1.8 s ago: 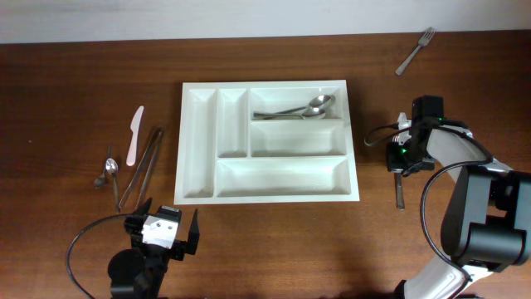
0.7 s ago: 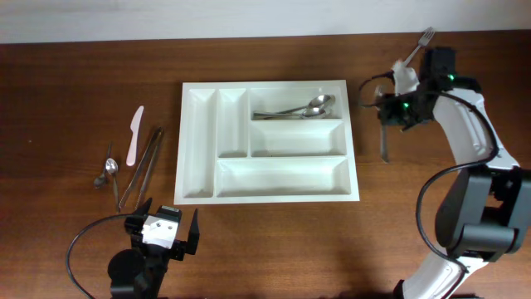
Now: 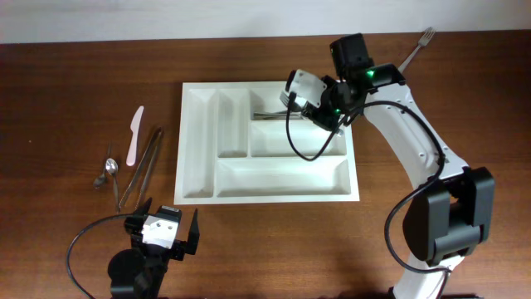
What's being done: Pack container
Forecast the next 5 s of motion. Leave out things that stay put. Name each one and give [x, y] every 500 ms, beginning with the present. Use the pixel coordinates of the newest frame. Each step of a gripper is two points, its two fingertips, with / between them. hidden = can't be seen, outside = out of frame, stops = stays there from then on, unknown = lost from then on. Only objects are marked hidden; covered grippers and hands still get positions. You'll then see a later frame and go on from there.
large metal fork: [318, 112] [302, 141] stops
robot's right gripper: [303, 114]/[303, 114] [297, 143]/[298, 133] [278, 99]/[297, 72] [316, 33]/[353, 32] [388, 28]/[418, 44] [412, 37]/[439, 57] [406, 46]/[432, 64] [407, 48]/[419, 59] [410, 54]/[416, 60] [413, 57]/[418, 62] [420, 64]/[427, 70]

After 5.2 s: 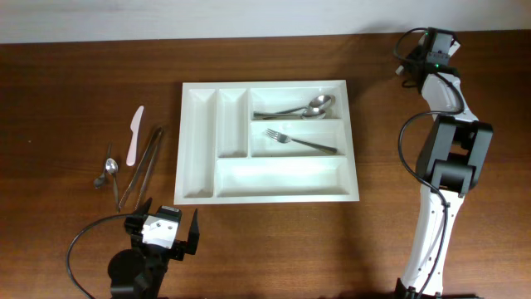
large metal fork: [416, 51] [417, 51] [417, 51] [416, 51] [415, 51] [414, 51] [412, 56] [412, 56] [409, 64] [407, 69] [400, 81]
robot's right gripper: [413, 56]/[426, 66] [385, 52]/[401, 61] [387, 57]/[399, 64] [389, 63]/[398, 67] [386, 63]/[399, 69] [385, 53]/[407, 59] [401, 56]/[411, 59] [403, 59]/[408, 61] [407, 65]/[409, 66] [406, 77]/[407, 77] [396, 90]/[397, 90]

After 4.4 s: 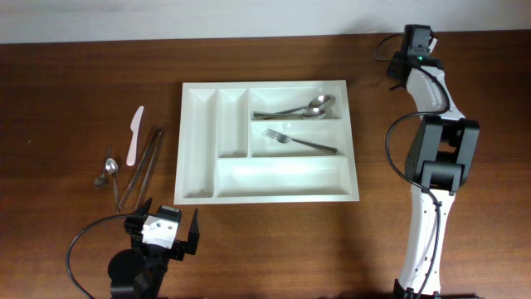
large metal fork: [409, 66] [402, 78] [394, 87] [388, 90] [384, 91] [380, 83] [378, 79] [376, 78] [370, 76] [366, 74] [365, 74]
robot's right gripper: [407, 73]/[408, 74] [400, 85]/[401, 86] [380, 104]/[384, 105] [376, 109]/[378, 110] [376, 109]/[377, 109] [374, 96]/[374, 97] [372, 92]/[373, 92] [372, 90]/[373, 90] [376, 86]/[376, 86] [374, 83]/[379, 85] [361, 69]/[375, 72]

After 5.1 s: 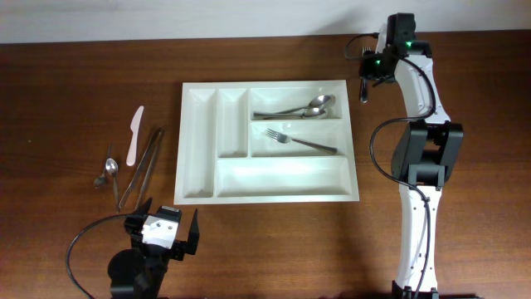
large metal fork: [365, 74] [366, 74] [368, 75] [370, 76] [372, 76] [372, 76] [372, 71] [373, 62] [336, 64] [307, 74] [306, 86]
robot's right gripper: [359, 71]/[373, 73] [362, 80]/[369, 81] [367, 89]/[370, 90] [369, 91]/[369, 91] [369, 91]/[369, 91] [369, 91]/[369, 91] [371, 85]/[371, 85] [374, 75]/[374, 75] [334, 72]/[334, 72] [316, 96]/[316, 96] [315, 94]/[315, 94]

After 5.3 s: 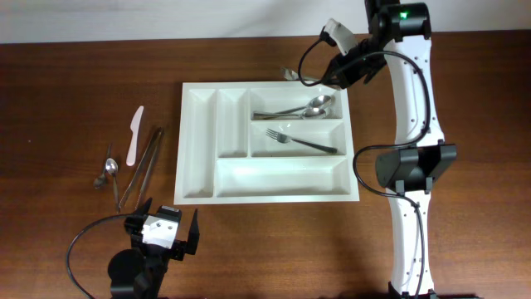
large metal fork: [314, 81] [302, 80] [304, 79] [304, 79] [309, 104] [309, 124] [304, 137] [298, 147] [289, 149] stops
robot's right gripper: [322, 82]/[322, 82] [306, 81]/[306, 81] [311, 80]/[311, 80] [312, 80]/[312, 80] [324, 98]/[324, 98] [320, 126]/[320, 125] [315, 139]/[315, 139] [319, 140]/[326, 134] [325, 99]/[335, 92] [410, 69]/[453, 70] [411, 69]/[454, 72]

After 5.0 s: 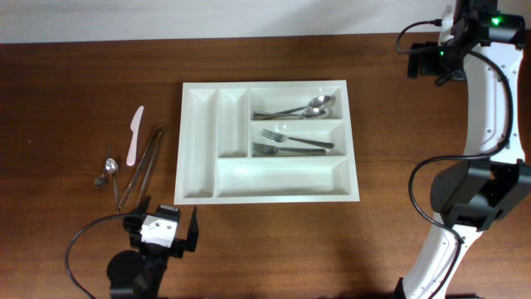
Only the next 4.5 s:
robot's left gripper: [150, 196]/[194, 206] [112, 163]/[165, 164] [142, 112]/[187, 116] [119, 128]/[163, 127] [114, 150]/[149, 148] [129, 161]/[158, 159] [135, 159]/[158, 158] [133, 147]/[157, 145] [132, 138]/[155, 137] [140, 138]/[161, 137]

